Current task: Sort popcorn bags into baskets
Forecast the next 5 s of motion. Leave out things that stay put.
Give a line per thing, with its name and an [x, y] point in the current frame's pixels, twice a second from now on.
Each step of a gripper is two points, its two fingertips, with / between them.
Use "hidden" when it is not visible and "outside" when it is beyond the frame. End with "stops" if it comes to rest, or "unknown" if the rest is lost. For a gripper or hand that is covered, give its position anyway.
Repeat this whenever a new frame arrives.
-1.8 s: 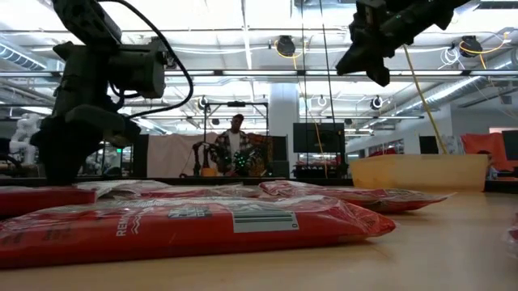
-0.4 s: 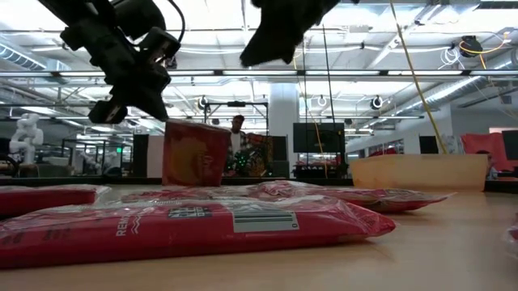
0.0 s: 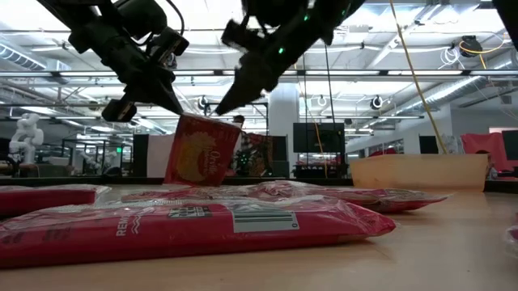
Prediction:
red popcorn bag: [202, 151] [202, 150] [217, 123] [234, 82] [248, 46] [249, 38] [260, 46] [265, 53] [257, 40] [258, 13] [261, 5]
robot's left gripper: [182, 113]/[182, 113] [190, 106]/[190, 106] [210, 84]/[216, 66] [226, 40]/[227, 20] [227, 36]/[226, 6] [231, 34]/[230, 1] [259, 39]/[262, 8] [284, 28]/[284, 27] [256, 22]/[256, 22] outside outside
robot's right gripper: [220, 112]/[222, 111] [219, 137]/[220, 134] [238, 102]/[238, 102] [267, 49]/[267, 50] [274, 29]/[274, 30] [277, 15]/[277, 17] [286, 32]/[286, 33] [291, 41]/[291, 43] [315, 35]/[316, 46] [321, 26]/[321, 36] [298, 0]/[295, 19]

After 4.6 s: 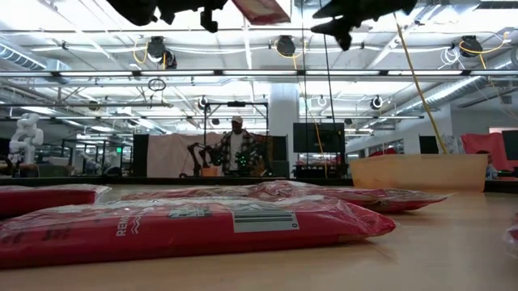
red popcorn bag: [259, 6] [262, 5] [265, 3] [283, 16] [323, 53] [362, 90] [377, 118] [376, 141] [384, 146] [390, 153] [392, 163]
robot's left gripper: outside outside outside outside [224, 43]/[229, 27] [230, 61]/[235, 47] [236, 70]/[242, 57] stops
robot's right gripper: [313, 19]/[312, 31] outside/[291, 18] [288, 3]/[288, 10] [299, 3]/[299, 4] [336, 21]/[336, 21] [369, 67]/[369, 67] [381, 104]/[381, 104] [373, 121]/[373, 121] [381, 130]/[385, 131] [393, 131]/[403, 130] [367, 88]/[378, 92]

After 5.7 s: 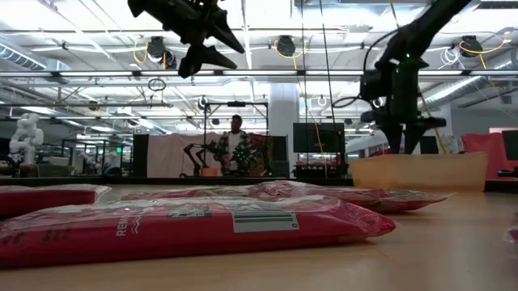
red popcorn bag: [50, 193] [50, 193] [50, 193] [50, 193] [50, 193] [50, 193] [50, 193] [65, 186] [180, 141] [227, 86] [230, 78]
robot's left gripper: [236, 67]/[243, 53] [235, 71]/[243, 58] [233, 75]/[241, 63] [235, 71]/[242, 58] [165, 123]/[175, 111] [76, 178]/[83, 167] [85, 192]/[87, 183] [114, 185]/[114, 185] [212, 105]/[212, 105] [237, 56]/[237, 56] [238, 45]/[238, 45]
robot's right gripper: [398, 156]/[408, 157] [398, 171]/[408, 171] [393, 175]/[403, 175] [378, 148]/[388, 150] [357, 90]/[366, 97] [347, 86]/[356, 95] [347, 85]/[355, 93] [341, 81]/[349, 90] [333, 53]/[339, 62] [304, 23]/[309, 36] [261, 23]/[269, 41]

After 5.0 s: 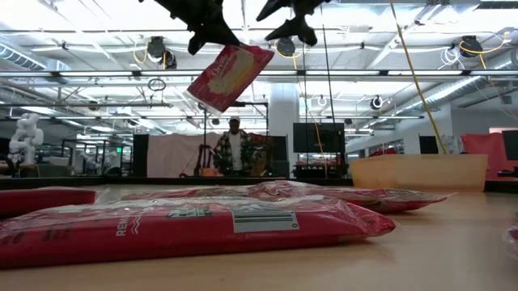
red popcorn bag: [230, 78] [231, 78] [251, 82] [314, 82] [383, 80] [397, 113] [400, 137] [406, 143] [413, 146] [422, 151] [428, 177]
robot's left gripper: [238, 45]/[238, 45] [240, 40]/[240, 40] [240, 41]/[241, 38] [231, 54]/[239, 40] [229, 57]/[236, 46] [229, 57]/[236, 47] [229, 57]/[236, 47] [229, 57]/[236, 47] [229, 57]/[236, 47] [227, 59]/[233, 49] [225, 60]/[232, 49]
robot's right gripper: [261, 23]/[269, 41] [249, 47]/[258, 59] [256, 62]/[257, 63] [327, 65]/[328, 65] [390, 58]/[390, 58] [405, 89]/[405, 89] [403, 113]/[403, 113] [406, 122]/[406, 122] [423, 125]/[432, 125] [430, 128]/[443, 128] [422, 118]/[434, 117]

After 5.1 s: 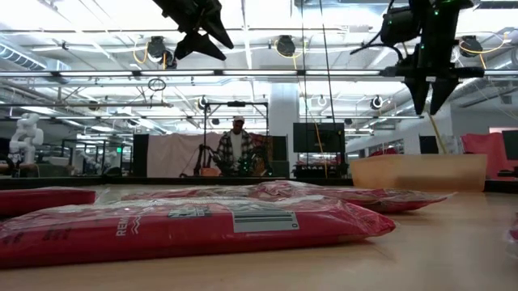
red popcorn bag: [198, 196] [198, 196] [198, 196] [198, 196] [206, 192] [213, 180] [219, 158] [229, 131] [252, 71] [262, 39] [266, 24]
robot's left gripper: [226, 59]/[232, 49] [211, 91]/[219, 81] [156, 147]/[174, 123] [181, 172]/[208, 151] [198, 202]/[221, 187] [232, 183]/[233, 182] [233, 129]/[233, 129] [236, 84]/[236, 84] [244, 28]/[244, 28] [243, 3]/[243, 3] outside
robot's right gripper: [420, 114]/[432, 114] [360, 80]/[370, 87] [319, 59]/[326, 68] [311, 58]/[316, 68] [312, 58]/[317, 67] [311, 55]/[317, 66] [306, 47]/[312, 59] [298, 60]/[305, 76] [289, 54]/[296, 78] [286, 52]/[292, 70] [290, 40]/[290, 44]

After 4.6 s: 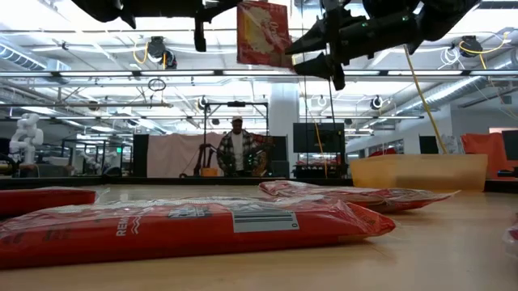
red popcorn bag: [264, 34] [266, 22] [274, 26] [309, 146] [330, 181] [333, 184] [333, 184] [333, 184] [342, 182] [340, 175] [319, 156]
red popcorn bag: [378, 199] [378, 199] [378, 199] [379, 200] [393, 202] [397, 202] [397, 202] [397, 202] [397, 202] [405, 203] [405, 203]
robot's left gripper: outside outside [241, 11]/[242, 5] [228, 46]/[235, 24] [222, 83]/[231, 62] [225, 109]/[235, 93] [225, 106]/[236, 94] [225, 107]/[235, 94] [223, 108]/[233, 96] [228, 104]/[237, 91] [247, 121]/[262, 98]
robot's right gripper: [286, 52]/[291, 68] [292, 40]/[292, 42] [301, 33]/[301, 33] [316, 44]/[316, 44] [343, 87]/[343, 87] [305, 109]/[306, 113] [330, 166]/[327, 172] [344, 172]/[339, 183] [362, 198]/[360, 200] [347, 159]/[347, 159] [329, 128]/[329, 128]

